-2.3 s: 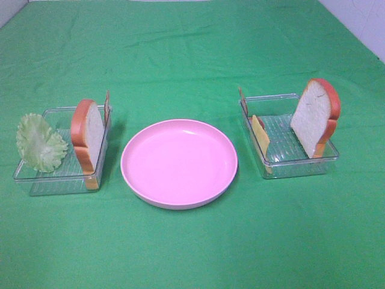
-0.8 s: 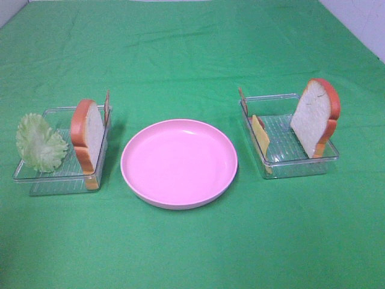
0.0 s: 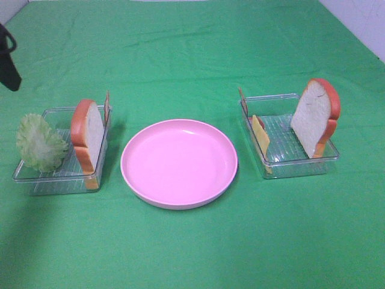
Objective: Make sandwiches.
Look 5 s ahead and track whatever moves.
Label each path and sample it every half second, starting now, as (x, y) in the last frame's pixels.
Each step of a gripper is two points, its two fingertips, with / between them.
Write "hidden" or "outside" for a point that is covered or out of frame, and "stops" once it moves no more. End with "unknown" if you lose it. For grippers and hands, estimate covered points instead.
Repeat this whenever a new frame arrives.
bread slice: (88, 142) (88, 142) (88, 142) (88, 142) (88, 142) (85, 143) (81, 143) (79, 120) (99, 61) (154, 79) (196, 102)
left gripper: (0, 96)/(16, 90) (21, 102)/(80, 99) (45, 128)/(109, 124) (65, 138)/(121, 132) (74, 136)/(108, 135) (71, 136)/(97, 137) (66, 137)/(88, 138) (62, 111)/(84, 114) (80, 54)/(102, 55) (134, 72)/(155, 72) (175, 96)/(195, 95)

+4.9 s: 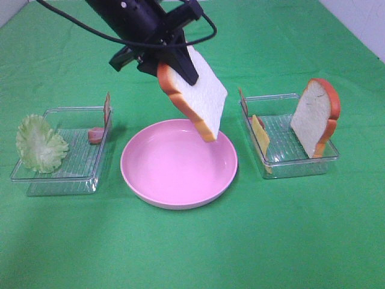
bread slice: (195, 92) (198, 132) (196, 147) (189, 152) (181, 156) (179, 160) stops
left gripper: (173, 85)/(194, 84) (178, 126)/(198, 126) (177, 139)/(197, 139) (164, 143)/(201, 141) (154, 113)/(204, 106) (130, 55)/(182, 51) (73, 39)/(130, 39) (0, 66)/(50, 64) (0, 92)/(44, 90) (0, 119)/(38, 117) (0, 133)/(45, 129)

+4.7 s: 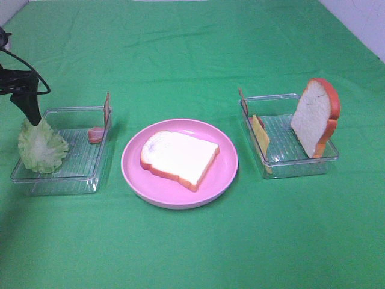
lettuce leaf: (41, 146) (41, 146) (41, 146) (41, 144) (37, 126) (54, 81) (108, 57) (185, 114) (189, 150) (177, 160) (175, 161)
left gripper: (0, 128)/(36, 125) (1, 135)/(48, 130) (12, 139)/(39, 134) (23, 135)/(29, 134) (22, 116)/(29, 115) (39, 68)/(45, 68) (93, 44)/(99, 43) (173, 100)/(179, 100) (172, 137)/(178, 138) (149, 141)/(177, 145) (126, 97)/(172, 103)

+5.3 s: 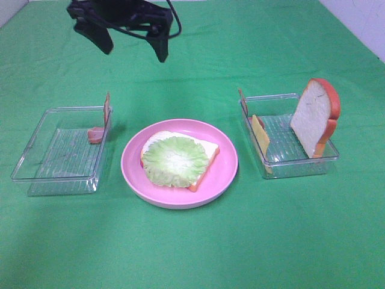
bacon strip: (102, 122) (102, 122) (102, 122) (102, 122) (102, 122) (101, 122) (120, 122) (155, 121) (190, 121) (194, 134) (188, 151)
left gripper: (108, 54)/(162, 61) (54, 55)/(112, 53) (64, 93)/(119, 91) (74, 106)/(120, 104) (82, 110)/(118, 107) (97, 108)/(113, 108) (122, 105)/(127, 106) (156, 103)/(161, 104) (189, 101)/(194, 102) (188, 115)/(193, 116) (174, 134)/(179, 135)

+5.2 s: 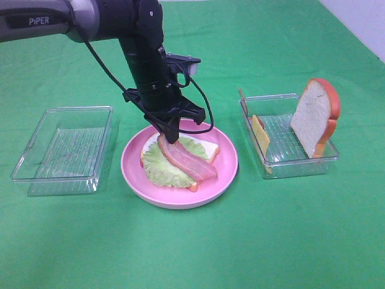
left gripper: (168, 141)/(173, 143) (145, 103)/(170, 109) (122, 64)/(167, 75) (52, 47)/(98, 55) (0, 81)/(2, 79) outside outside outside outside outside outside

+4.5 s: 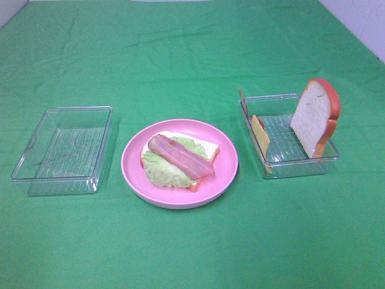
bacon strip: (249, 113) (249, 113) (249, 113) (249, 113) (249, 113) (249, 113) (249, 113) (249, 113) (249, 113) (251, 105) (248, 65)
right gripper: outside outside outside (336, 37)/(382, 34) (296, 58)/(342, 52) (256, 79)/(302, 69) (222, 99)/(267, 86) (226, 104)/(268, 93) (234, 107)/(258, 101) (247, 96)/(250, 95) (247, 52)/(250, 50)

